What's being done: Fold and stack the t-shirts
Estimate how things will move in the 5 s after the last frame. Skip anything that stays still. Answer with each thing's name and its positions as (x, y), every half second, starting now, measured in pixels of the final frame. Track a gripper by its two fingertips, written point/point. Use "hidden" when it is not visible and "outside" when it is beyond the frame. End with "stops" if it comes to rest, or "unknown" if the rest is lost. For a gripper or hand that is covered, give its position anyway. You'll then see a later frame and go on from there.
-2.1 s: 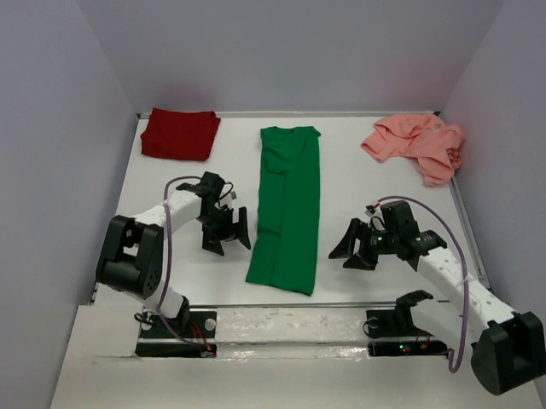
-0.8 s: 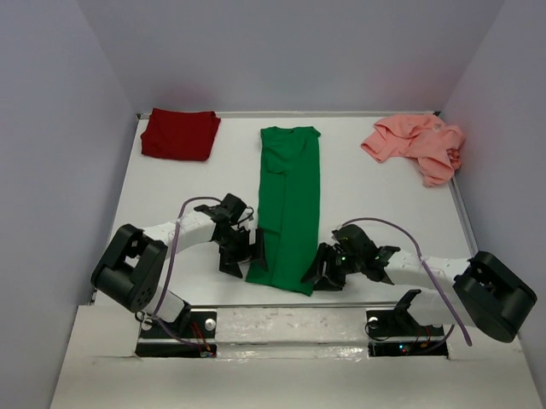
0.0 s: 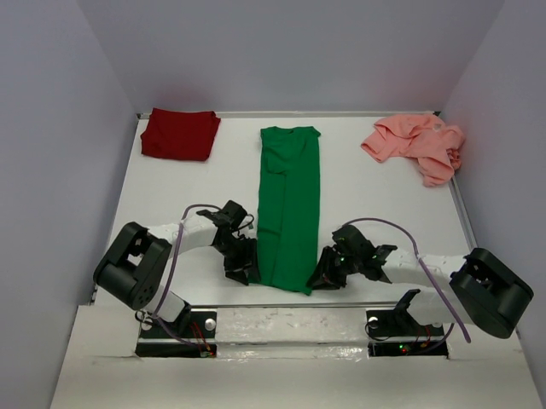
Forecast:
green t-shirt: (288, 210) (288, 210) (288, 210) (289, 211) (290, 209) (290, 203) (290, 195) (290, 189) (291, 186) stops
robot's left gripper: (248, 283)/(261, 280) (250, 284)/(256, 282) (252, 284)/(252, 284) (255, 284)/(255, 284) (259, 273)/(259, 273) (262, 263)/(262, 263) (262, 239)/(262, 239) (259, 214)/(259, 214) (258, 206)/(258, 206) (261, 197)/(261, 197) (262, 197)/(262, 197)
robot's right gripper: (306, 285)/(311, 287) (306, 285)/(308, 287) (306, 285)/(306, 285) (310, 288)/(310, 288) (311, 285)/(311, 285) (312, 266)/(312, 266) (320, 243)/(320, 243) (321, 216)/(321, 216) (320, 204)/(320, 204) (322, 198)/(322, 198) (322, 196)/(322, 196)

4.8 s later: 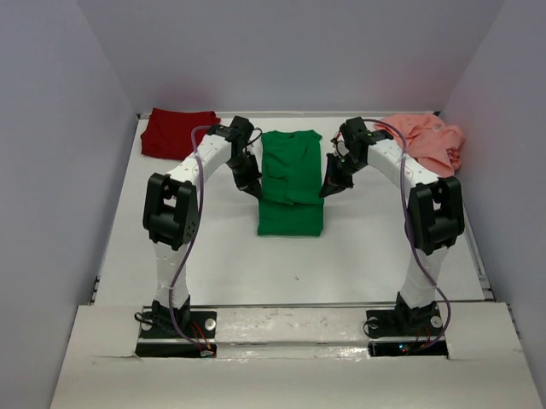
robot's left gripper: (262, 197)/(262, 197) (262, 198)/(262, 198) (263, 193)/(263, 193) (246, 193)/(271, 183) (259, 200)/(259, 200) (285, 208)/(285, 208) (299, 210)/(299, 210) (296, 227)/(296, 227) (293, 231)/(293, 231) (290, 228)/(290, 228) (281, 183)/(285, 182)
robot's right gripper: (322, 196)/(322, 196) (321, 195)/(321, 195) (320, 188)/(320, 188) (316, 184)/(328, 188) (315, 200)/(315, 200) (303, 201)/(303, 201) (297, 199)/(297, 199) (288, 206)/(288, 206) (282, 191)/(282, 191) (286, 146)/(286, 146) (297, 163)/(312, 169)

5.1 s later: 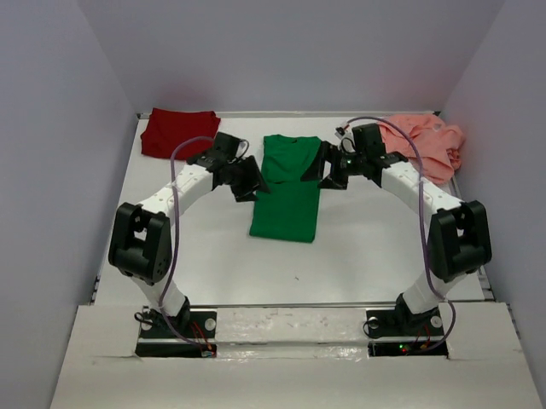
robot's left gripper: (259, 198)/(272, 191) (233, 232)/(250, 221) (235, 234)/(252, 224) (235, 234)/(252, 224) (235, 235)/(252, 224) (235, 235)/(252, 224) (238, 233)/(250, 225) (245, 235)/(252, 230) (246, 235)/(257, 226) (260, 231)/(260, 231) (256, 240)/(256, 240)
robot's right gripper: (302, 179)/(318, 186) (318, 240)/(332, 252) (315, 242)/(327, 254) (312, 228)/(325, 238) (306, 226)/(317, 234) (307, 234)/(311, 237) (308, 237)/(308, 237) (307, 237)/(307, 237) (306, 236)/(306, 236) (307, 236)/(307, 236) (312, 244)/(312, 244)

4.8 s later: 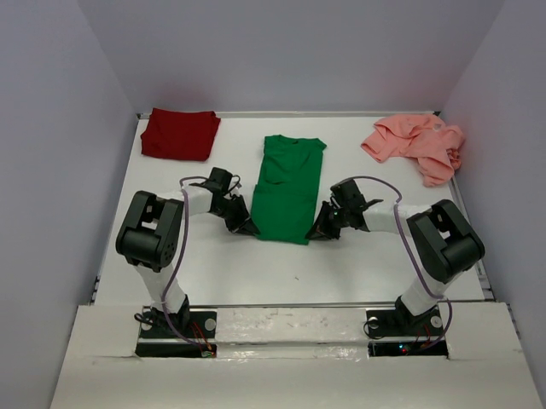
green t-shirt: (288, 190) (289, 206) (292, 213) (291, 203) (288, 193) (289, 190) (289, 186) (288, 183) (286, 180) stops
robot's left gripper: (258, 232)/(258, 232) (265, 252)/(265, 252) (276, 260)/(276, 260) (273, 234)/(273, 234) (265, 209)/(265, 209) (270, 190)/(270, 190) (267, 177)/(267, 177) (265, 168)/(265, 168) (264, 166)/(264, 166) (252, 166)/(265, 156) (246, 136)/(259, 127)
robot's right gripper: (309, 237)/(309, 237) (318, 255)/(318, 255) (326, 253)/(326, 253) (322, 237)/(322, 237) (322, 212)/(322, 212) (322, 194)/(322, 194) (320, 174)/(320, 174) (316, 166)/(316, 166) (311, 163)/(311, 163) (308, 158)/(319, 162) (309, 140)/(319, 144)

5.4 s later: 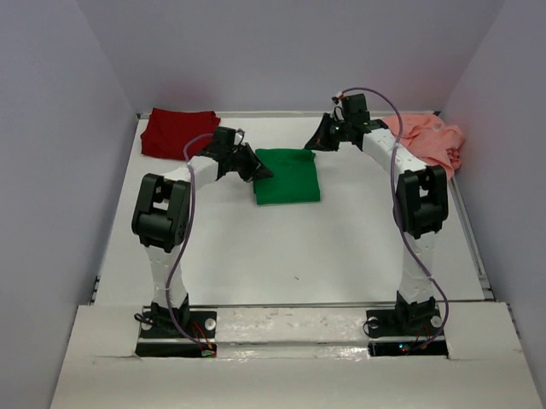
green t-shirt: (285, 176) (285, 176) (285, 177) (285, 179) (280, 188) (279, 196) stops
robot's left gripper: (274, 173)/(274, 173) (290, 171)/(290, 171) (290, 192)/(290, 192) (290, 192)/(290, 192) (284, 208)/(284, 208) (286, 190)/(286, 190) (229, 176)/(246, 167) (229, 195)/(247, 188) (234, 193)/(251, 186) (232, 186)/(248, 178) (236, 186)/(251, 178)
robot's right gripper: (306, 147)/(306, 147) (293, 158)/(293, 158) (290, 160)/(290, 160) (289, 163)/(289, 163) (284, 150)/(284, 150) (292, 129)/(292, 129) (307, 150)/(323, 154) (325, 171)/(344, 174) (327, 180)/(346, 183) stops

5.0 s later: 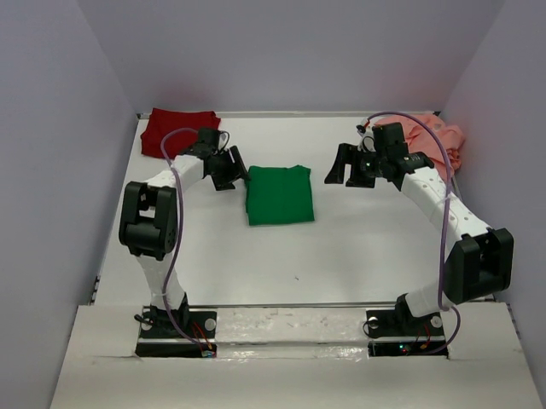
green t-shirt: (279, 196) (279, 195) (279, 194) (276, 184) (255, 164) (242, 157) (238, 150) (225, 141) (206, 131) (199, 130) (191, 127)
robot's left gripper: (236, 187)/(251, 179) (244, 194)/(259, 188) (255, 190)/(257, 189) (256, 175)/(257, 175) (230, 158)/(231, 158) (219, 148)/(220, 148) (216, 138)/(218, 138) (210, 128)/(211, 127) (181, 119)/(182, 118) (178, 116)/(179, 116) (163, 110)/(164, 110)
robot's right gripper: (326, 180)/(345, 184) (326, 180)/(345, 183) (326, 180)/(345, 184) (326, 181)/(346, 184) (327, 182)/(347, 185) (328, 189)/(348, 192) (327, 193)/(346, 197) (326, 195)/(345, 199) (325, 198)/(344, 202) stops

